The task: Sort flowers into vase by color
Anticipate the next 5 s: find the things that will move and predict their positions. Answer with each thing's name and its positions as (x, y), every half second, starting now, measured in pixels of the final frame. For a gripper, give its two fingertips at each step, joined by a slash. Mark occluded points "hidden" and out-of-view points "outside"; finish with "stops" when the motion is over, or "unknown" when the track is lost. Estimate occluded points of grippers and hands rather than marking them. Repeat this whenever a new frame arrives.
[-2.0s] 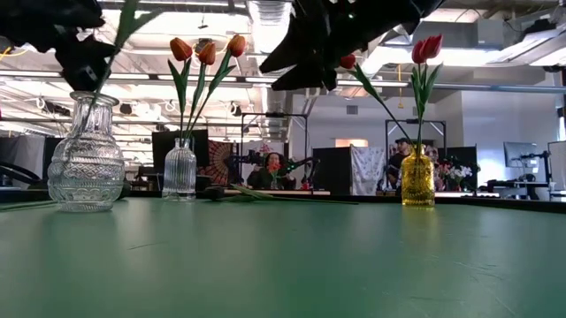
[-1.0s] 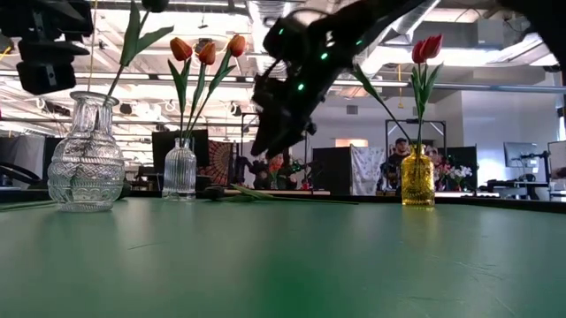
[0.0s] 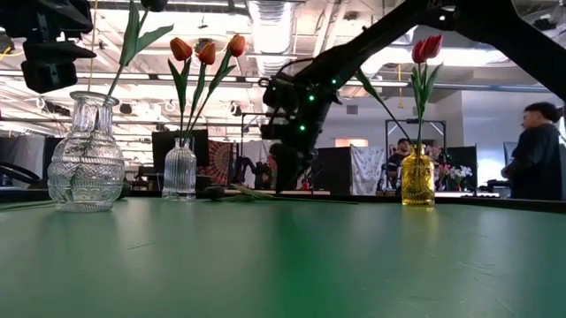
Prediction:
robot's left gripper: (93, 54)/(90, 29) (91, 58)/(88, 33) (90, 59)/(87, 34) (90, 59)/(87, 34) (87, 63)/(85, 38) (88, 63)/(86, 39) (88, 62)/(84, 38) (90, 64)/(87, 40) stops
robot's right gripper: (274, 189)/(284, 187) (282, 203)/(290, 199) (274, 188)/(282, 185) (287, 193)/(295, 194) (292, 202)/(297, 203) (294, 195)/(295, 194) (299, 167)/(299, 167) (297, 170)/(300, 173) (306, 199)/(307, 202) (311, 203)/(311, 206) (314, 206)/(314, 206)

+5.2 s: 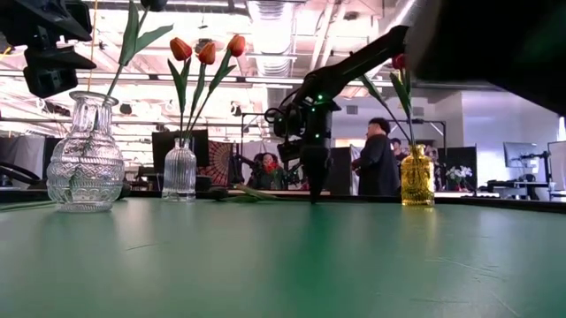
black tulip: (267, 196) (289, 134) (310, 58) hidden hidden hidden hidden hidden hidden (87, 7) (87, 13)
robot's left gripper: (93, 65)/(90, 42) (92, 62)/(87, 38) (93, 46)/(85, 20) outside outside outside outside outside outside outside outside
robot's right gripper: (316, 201)/(316, 201) (337, 141)/(337, 141) (348, 66)/(348, 66) outside outside outside outside outside outside outside outside

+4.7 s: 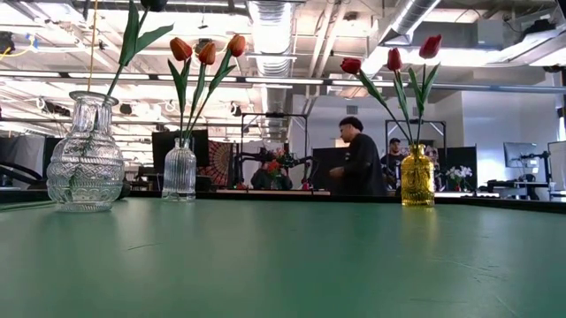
black tulip: (87, 7) (88, 18) (91, 29) (94, 38) (99, 47) (105, 56) (111, 63) (117, 71) stops
robot's left gripper: outside outside outside outside (118, 21)/(118, 21) (116, 32)/(116, 32) (119, 39)/(119, 39) (126, 69)/(126, 69) (123, 77)/(120, 70) (110, 82)/(101, 58) (95, 73)/(96, 50)

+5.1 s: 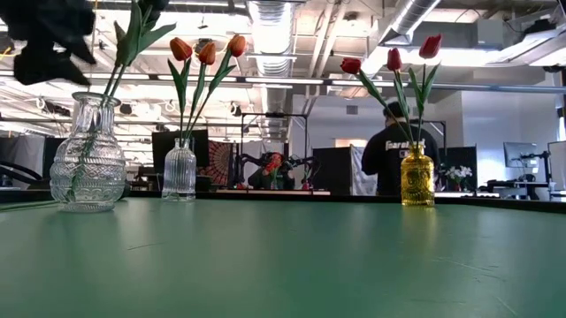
black tulip: (64, 200) (64, 200) (64, 200) (64, 200) (64, 200) (64, 200) (67, 199) (84, 185) (105, 127) (126, 42) hidden
robot's left gripper: (91, 82)/(96, 62) (65, 132)/(82, 127) (75, 138)/(92, 137) (78, 156)/(96, 156) (71, 185)/(92, 183) (66, 206)/(88, 203) (72, 206)/(87, 204) (84, 191)/(85, 191) (104, 135)/(104, 135) (129, 33)/(129, 33) outside

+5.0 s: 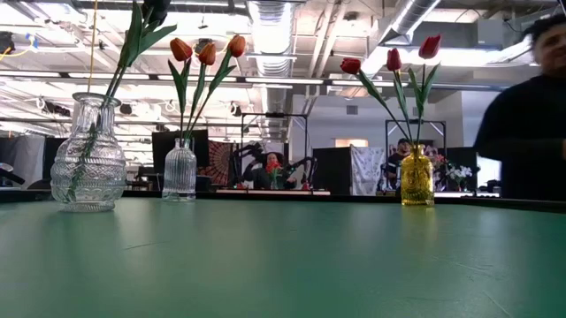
black tulip: hidden hidden hidden hidden (92, 22) (96, 29) (104, 40) (111, 52) (120, 64) (121, 64) (123, 68)
robot's left gripper: outside outside outside outside outside outside outside (131, 12)/(131, 12) (141, 33)/(141, 33) (137, 31)/(137, 31) (137, 34)/(121, 18)

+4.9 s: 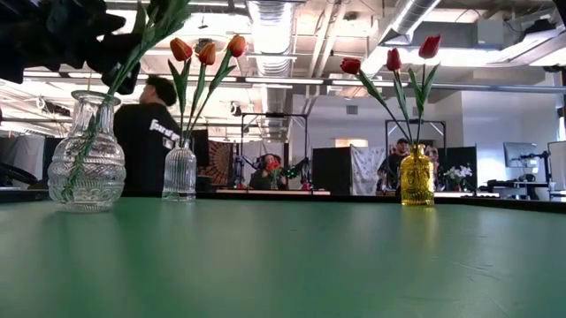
black tulip: (124, 67) (122, 69) (121, 69) (121, 69) (121, 69) (121, 69) (121, 69) (121, 69) (122, 70) (127, 73) (133, 76)
robot's left gripper: (140, 36)/(128, 24) (122, 26)/(99, 3) outside outside outside outside outside outside (128, 9)/(128, 8) (137, 39)/(137, 39) (142, 66)/(142, 66)
robot's right gripper: outside outside outside outside outside outside outside/(358, 4) (368, 37)/(368, 38) (373, 61)/(373, 62) (373, 62)/(373, 63) (374, 67)/(374, 68)

